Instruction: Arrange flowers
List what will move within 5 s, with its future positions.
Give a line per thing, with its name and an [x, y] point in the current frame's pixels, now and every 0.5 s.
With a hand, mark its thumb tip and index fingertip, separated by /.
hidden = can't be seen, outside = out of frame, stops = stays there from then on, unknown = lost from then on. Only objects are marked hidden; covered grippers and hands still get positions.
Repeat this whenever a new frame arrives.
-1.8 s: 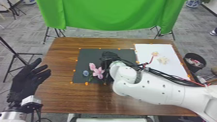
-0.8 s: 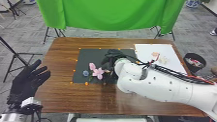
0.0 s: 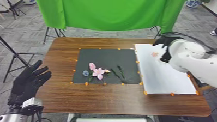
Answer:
white flower with yellow centre: [163, 60] [163, 60] [163, 60] [163, 60] [162, 59] [137, 49] [117, 59] [117, 62] [116, 65] stops
right hand: [162, 48]/[153, 45] [165, 55]/[157, 54] [166, 62]/[158, 61] [165, 64]/[160, 64] [163, 60]/[159, 59] [140, 50]/[135, 49] [120, 61]/[116, 60] [119, 64]/[115, 63] [118, 67]/[113, 66] [119, 68]/[111, 66] [125, 62]/[115, 60]

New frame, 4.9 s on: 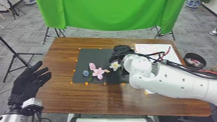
small peach flower: [155, 54] [155, 54] hidden hidden hidden hidden hidden hidden hidden [129, 72] [127, 71]
right hand: [119, 64]/[110, 62] [146, 52]/[137, 51] [158, 50]/[150, 49] [159, 55]/[154, 54] [161, 60]/[158, 60] [152, 63]/[149, 63] [135, 65]/[131, 65] [132, 68]/[127, 67] [131, 70]/[126, 70] [131, 73]/[125, 72] [131, 72]/[123, 70]

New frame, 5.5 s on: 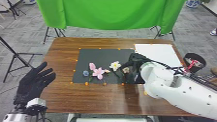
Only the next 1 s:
left hand: [33, 69]/[46, 63] [25, 67]/[39, 61] [18, 65]/[31, 59]
right hand: [132, 70]/[121, 68] [150, 53]/[139, 53] [169, 36]/[158, 39]

